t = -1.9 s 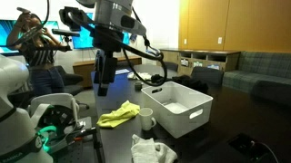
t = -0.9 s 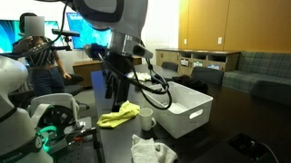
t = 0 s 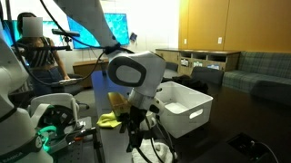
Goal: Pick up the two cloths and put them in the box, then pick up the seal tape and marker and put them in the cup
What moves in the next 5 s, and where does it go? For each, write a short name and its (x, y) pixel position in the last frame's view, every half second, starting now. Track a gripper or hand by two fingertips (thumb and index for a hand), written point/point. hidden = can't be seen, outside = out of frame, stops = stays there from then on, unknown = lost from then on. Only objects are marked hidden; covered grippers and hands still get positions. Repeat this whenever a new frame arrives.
white cloth: (152, 153) (152, 153) (152, 153) (152, 153) (152, 153) (152, 153) (155, 153) (159, 153) (161, 147) (168, 133) (174, 108)
hand on the left: outside outside outside outside outside outside outside (36, 42)/(40, 41) (38, 43)/(41, 43) (45, 40)/(48, 39) (56, 39)/(60, 39)
gripper: (129, 151)/(122, 134) (141, 160)/(138, 140) outside/(150, 146) outside/(150, 152) outside/(148, 153) outside/(146, 156) outside/(144, 161) (153, 155)/(153, 153) (157, 135)/(156, 133) (163, 120)/(161, 119) (170, 93)/(168, 93)

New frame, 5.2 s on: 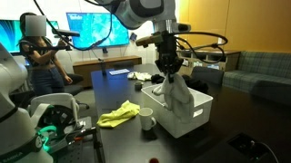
white cloth: (176, 96) (179, 84) (178, 83) (176, 104) (175, 108) (175, 108) (175, 108) (175, 108) hidden hidden hidden
hand on the left: (61, 41)/(65, 41) (68, 47)/(71, 47) (70, 52)/(73, 53) (64, 50)/(67, 51) outside (28, 44)/(32, 45) outside outside outside outside outside
gripper: (172, 83)/(170, 83) (174, 72)/(173, 72) (175, 73)/(173, 73) (177, 78)/(172, 78) (184, 82)/(172, 81) (175, 108)/(162, 102) (161, 137)/(152, 124) (153, 154)/(148, 138) outside/(149, 148) outside/(153, 154) outside/(153, 154)

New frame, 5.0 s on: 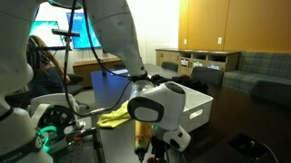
gripper: outside/(153, 154) outside/(154, 156) outside/(154, 158) outside/(154, 161) outside outside outside outside/(150, 161) outside/(146, 161) outside outside

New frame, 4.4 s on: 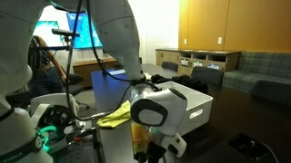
red seal tape roll: hidden hidden hidden (148, 156) (151, 129) (149, 111) (148, 105) (147, 107) (147, 110) (148, 111) hidden
hand on the left: outside outside outside outside (38, 42)/(42, 43) (43, 50)/(47, 51) (46, 53)/(50, 54) (44, 54)/(48, 56) (44, 54)/(49, 56) (44, 53)/(48, 55) (42, 50)/(46, 51)
gripper: outside/(143, 161) outside outside outside/(147, 159) (158, 138)/(152, 132) (153, 115)/(147, 113) (152, 109)/(146, 107) (150, 113)/(144, 110) (150, 114)/(144, 111) (151, 114)/(145, 111) (155, 114)/(144, 109)

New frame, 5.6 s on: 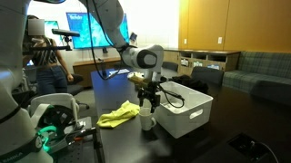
hand on the left: (38, 43)/(42, 43) (43, 40)/(47, 42) (33, 43)/(37, 44) (27, 44)/(31, 45) outside outside outside (27, 55)/(30, 56) (27, 55)/(30, 56) outside (34, 42)/(39, 43)
hand on the right: (73, 77)/(72, 81) (74, 76)/(74, 80) (67, 76)/(67, 80) (64, 75)/(63, 78) (63, 74)/(62, 78) stops
gripper: (152, 113)/(142, 107) (142, 105)/(133, 98) (132, 103)/(124, 97) (123, 108)/(115, 102) (112, 110)/(106, 103) (108, 111)/(103, 104) (109, 117)/(106, 110) (112, 120)/(109, 113) (114, 122)/(112, 116) (112, 120)/(111, 118) (107, 116)/(107, 116)

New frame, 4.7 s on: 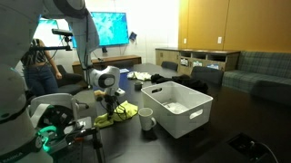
yellow cloth: (116, 115) (113, 113) (115, 103) (120, 95) (128, 86) (141, 75) (155, 66) (171, 72) (180, 82) (179, 107) (179, 109)
hand on the left: outside (35, 41)/(39, 42) (45, 38)/(50, 40) (47, 36)/(51, 38) (52, 36)/(56, 37) (61, 38)/(65, 39) (70, 41)/(74, 42) (70, 46)/(74, 47) (66, 47)/(70, 49) (51, 42)/(55, 44) (40, 41)/(45, 43)
hand on the right: (61, 75)/(61, 79) (61, 76)/(61, 79) (61, 77)/(61, 80) (62, 76)/(62, 80) (65, 76)/(64, 79) (69, 75)/(69, 79) (73, 75)/(73, 78) (71, 76)/(70, 80) stops
gripper: (109, 119)/(109, 118) (108, 112)/(108, 112) (112, 95)/(112, 95) (116, 83)/(117, 83) (122, 79)/(122, 80) (132, 66)/(132, 66) (151, 55)/(151, 55) (171, 63)/(171, 62) (178, 69)/(178, 68) (178, 73)/(174, 70) (162, 88)/(157, 83)

